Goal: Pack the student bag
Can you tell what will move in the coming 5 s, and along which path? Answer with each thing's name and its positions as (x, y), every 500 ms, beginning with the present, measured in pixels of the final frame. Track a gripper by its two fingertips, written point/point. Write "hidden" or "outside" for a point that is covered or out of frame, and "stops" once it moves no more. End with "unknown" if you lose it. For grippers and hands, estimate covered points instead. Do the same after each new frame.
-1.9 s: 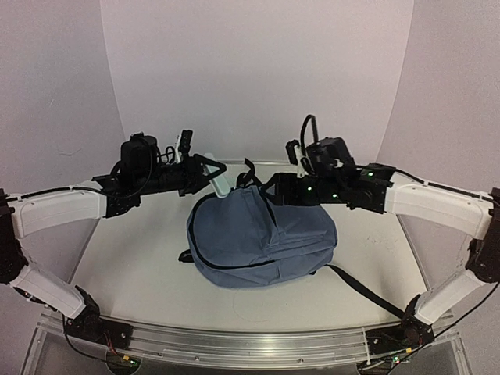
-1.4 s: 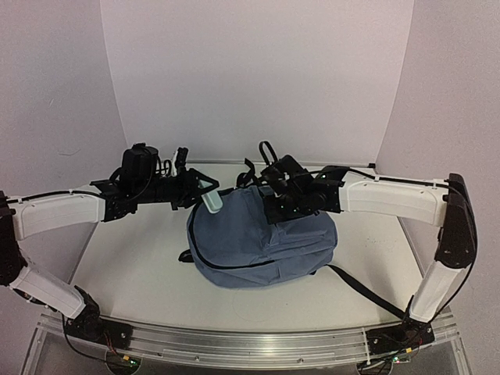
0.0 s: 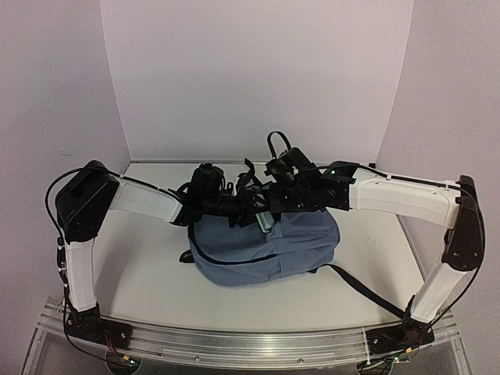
light blue stapler: (262, 213) (266, 213) (262, 215) (265, 216) (272, 213) (277, 206) (279, 206) (280, 206) hidden hidden hidden
robot's left gripper: (267, 215)/(271, 209) (268, 215)/(281, 201) (255, 219)/(273, 205) (260, 219)/(269, 212) (267, 212)/(272, 208) (271, 203)/(277, 198) (257, 209)/(276, 201) (262, 215)/(274, 210) (283, 215)/(289, 212) (267, 211)/(285, 204) (226, 214)/(250, 207)

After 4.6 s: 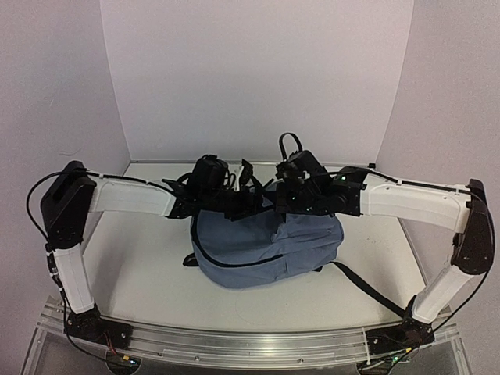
blue backpack: (266, 235) (265, 237) (263, 239) (263, 239) (263, 239) (263, 239) (264, 243) (265, 247) (261, 256) (255, 266) (255, 266)
robot's left gripper: (257, 212)/(278, 205) (218, 213)/(243, 205) (205, 204)/(228, 193) (181, 209)/(205, 196) (185, 220)/(208, 207) (193, 220)/(206, 212) (199, 217)/(199, 217) (200, 218)/(200, 217) (198, 220)/(199, 219) (196, 202)/(217, 201) (243, 202)/(252, 215)
robot's right gripper: (283, 198)/(284, 198) (278, 210)/(278, 210) (259, 200)/(282, 202) (270, 169)/(290, 175) (259, 180)/(272, 185) (257, 181)/(265, 185) (263, 190)/(264, 190) (269, 197)/(270, 197) (266, 212)/(266, 212) (266, 219)/(267, 219) (266, 218)/(267, 218)

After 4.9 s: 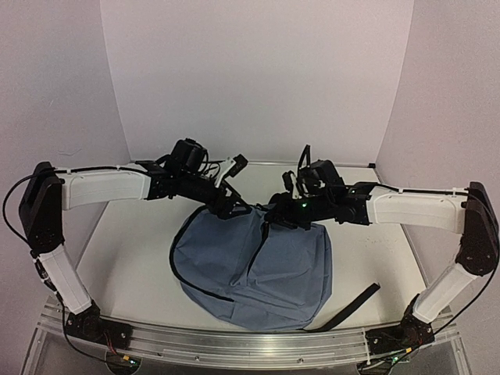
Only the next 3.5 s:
robot's left gripper: (239, 197)/(250, 210) (255, 204)/(260, 213) (263, 212)/(266, 216) (266, 216)/(266, 217) (261, 213)/(261, 213) (260, 213)/(260, 213) (217, 179)/(239, 179) (107, 182)/(129, 168)
robot's right gripper: (266, 218)/(267, 218) (267, 216)/(268, 216) (268, 217)/(268, 217) (269, 221)/(269, 221) (253, 249)/(253, 249) (247, 266)/(250, 266) (262, 193)/(291, 198) (357, 170)/(383, 182)

